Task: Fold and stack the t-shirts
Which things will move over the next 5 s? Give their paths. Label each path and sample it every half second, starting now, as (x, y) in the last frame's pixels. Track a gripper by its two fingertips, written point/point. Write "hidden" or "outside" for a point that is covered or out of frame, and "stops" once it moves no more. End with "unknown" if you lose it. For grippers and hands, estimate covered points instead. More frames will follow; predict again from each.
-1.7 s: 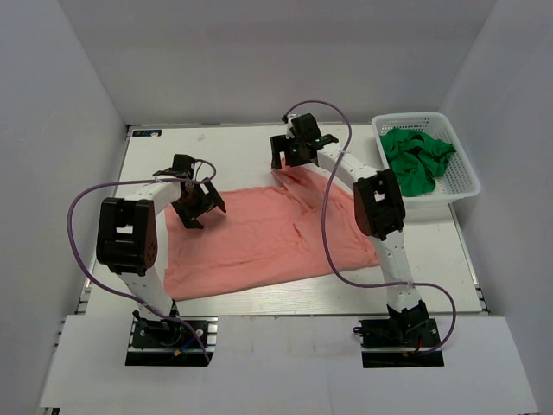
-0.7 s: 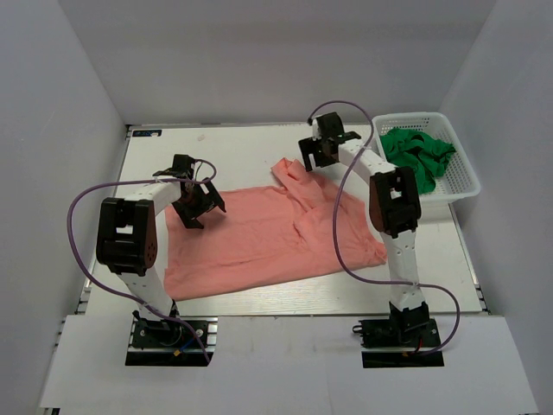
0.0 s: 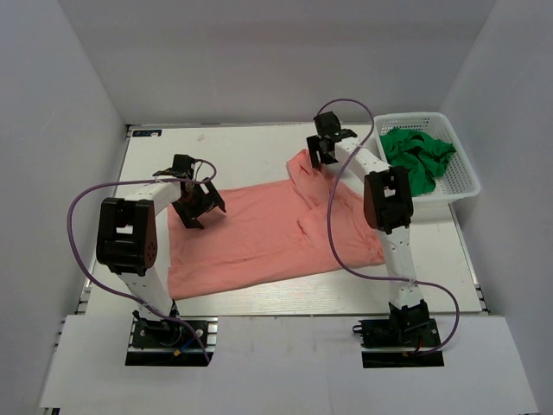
robot's left gripper: (203, 226)/(225, 211) (203, 226)/(225, 211) (219, 172)/(243, 162) (286, 160)/(305, 162) (293, 164)/(297, 165) (291, 166)/(301, 168) (294, 167)/(294, 167) (304, 147)/(304, 147) (270, 142)/(293, 148) (240, 151)/(267, 151) (208, 209)/(235, 204)
robot's right gripper: (321, 163)/(344, 158) (335, 161)/(358, 158) (323, 152)/(347, 150) (344, 202)/(367, 209) (343, 203)/(364, 211) (342, 202)/(363, 211) (344, 204)/(365, 212) (345, 207)/(366, 215) (345, 206)/(366, 215) (331, 175)/(355, 177) (299, 157)/(314, 153)

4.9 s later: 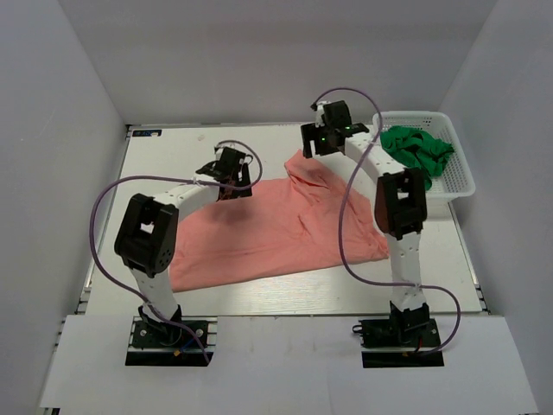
robot's left gripper: (216, 195)/(242, 192) (202, 215)/(228, 208) stops
robot's right gripper: (304, 154)/(324, 149) (289, 165)/(302, 159) (299, 162)/(299, 162) (312, 153)/(312, 153) (306, 142)/(307, 142) (312, 137)/(315, 136) (308, 148)/(318, 144) (305, 149)/(315, 145) (306, 149)/(314, 147) (314, 141)/(314, 141) (329, 137)/(329, 137)

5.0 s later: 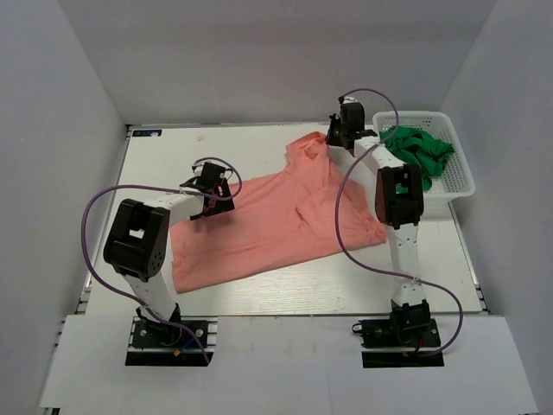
salmon pink t-shirt: (277, 218) (277, 218) (277, 218) (277, 218) (277, 218) (277, 219) (277, 219) (280, 226) (286, 242) stops
robot's left gripper: (200, 215)/(226, 208) (200, 214)/(226, 208) (205, 205)/(231, 198) (208, 209)/(234, 202) (207, 214)/(233, 207) (210, 211)/(235, 204) (215, 200)/(241, 192) (215, 257)/(239, 245) (213, 272)/(237, 259) (185, 200)/(210, 185) (169, 208)/(188, 194)
robot's right gripper: (328, 137)/(328, 137) (324, 130)/(337, 131) (327, 165)/(349, 170) (315, 167)/(334, 173) (327, 160)/(345, 172) (332, 165)/(352, 174) (327, 177)/(350, 182) (335, 224)/(357, 231) (341, 252)/(365, 260) (331, 161)/(356, 166) (327, 156)/(350, 159)

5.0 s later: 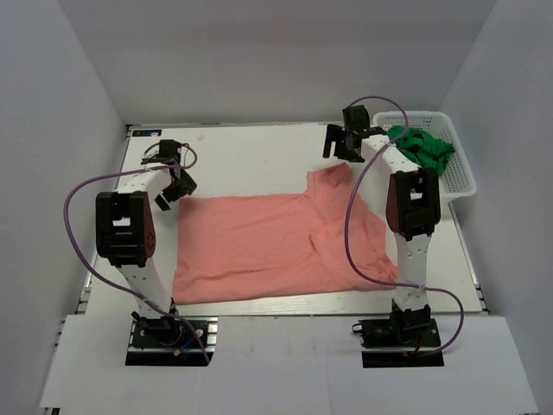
salmon pink t-shirt: (287, 243) (287, 243) (287, 243) (287, 241) (286, 243) (287, 252) (289, 259) stops
robot's left gripper: (169, 208)/(188, 194) (179, 204)/(186, 199) (185, 200)/(185, 200) (186, 200)/(186, 200) (181, 199)/(181, 199) (176, 220)/(176, 220) (172, 243)/(172, 243) (158, 272)/(176, 247) (168, 236)/(188, 213) (189, 249)/(210, 230) (188, 253)/(209, 234)
robot's right gripper: (326, 155)/(350, 159) (332, 159)/(347, 161) (339, 165)/(349, 166) (343, 162)/(343, 162) (354, 170)/(354, 170) (371, 201)/(371, 201) (381, 226)/(381, 226) (384, 247)/(406, 267) (334, 229)/(357, 233) (311, 245)/(330, 244) (318, 273)/(337, 272)

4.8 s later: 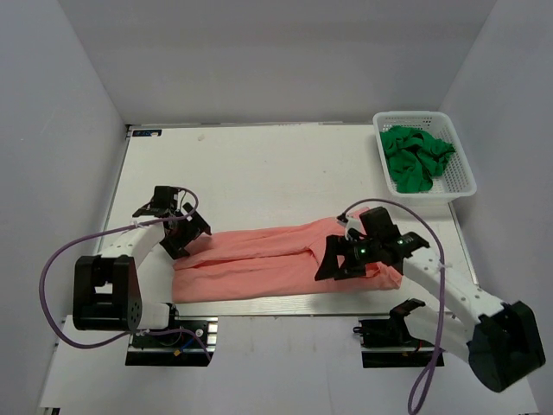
salmon pink t-shirt: (290, 261) (290, 261) (290, 264) (290, 262) (285, 252) (278, 242) (269, 233) (261, 223) (260, 222) (279, 209) (295, 199)
robot's left gripper: (189, 253)/(210, 233) (188, 253)/(209, 234) (187, 259)/(208, 240) (187, 259)/(208, 240) (188, 258)/(209, 239) (205, 280)/(228, 263) (223, 306)/(249, 291) (241, 264)/(268, 257) (213, 234)/(242, 222) (211, 237)/(240, 225) (229, 243)/(257, 236)
robot's right gripper: (316, 277)/(334, 277) (321, 240)/(345, 242) (337, 272)/(361, 282) (333, 256)/(359, 265) (326, 237)/(351, 245) (304, 173)/(325, 180) (271, 157)/(288, 162) (279, 154)/(299, 152) (271, 214)/(291, 212) (281, 203)/(300, 206) (309, 168)/(329, 169)

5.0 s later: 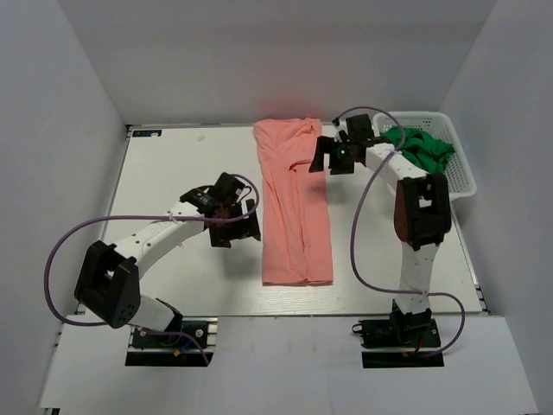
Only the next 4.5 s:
salmon pink t-shirt: (295, 199) (295, 199) (295, 199) (295, 198) (294, 189) (293, 174) (293, 169) (293, 166) stops
robot's left gripper: (232, 245)/(260, 238) (251, 285)/(277, 284) (265, 287)/(274, 286) (271, 286)/(271, 286) (273, 253)/(273, 253) (271, 201)/(271, 201) (267, 179)/(267, 179) (267, 175)/(267, 175) (265, 166)/(271, 165) (250, 151)/(274, 146)
robot's right gripper: (310, 170)/(330, 172) (323, 253)/(343, 257) (321, 275)/(337, 282) (328, 282)/(329, 283) (322, 239)/(322, 239) (320, 194)/(320, 194) (318, 172)/(318, 172) (317, 165)/(317, 165) (314, 160)/(317, 161) (308, 143)/(323, 148)

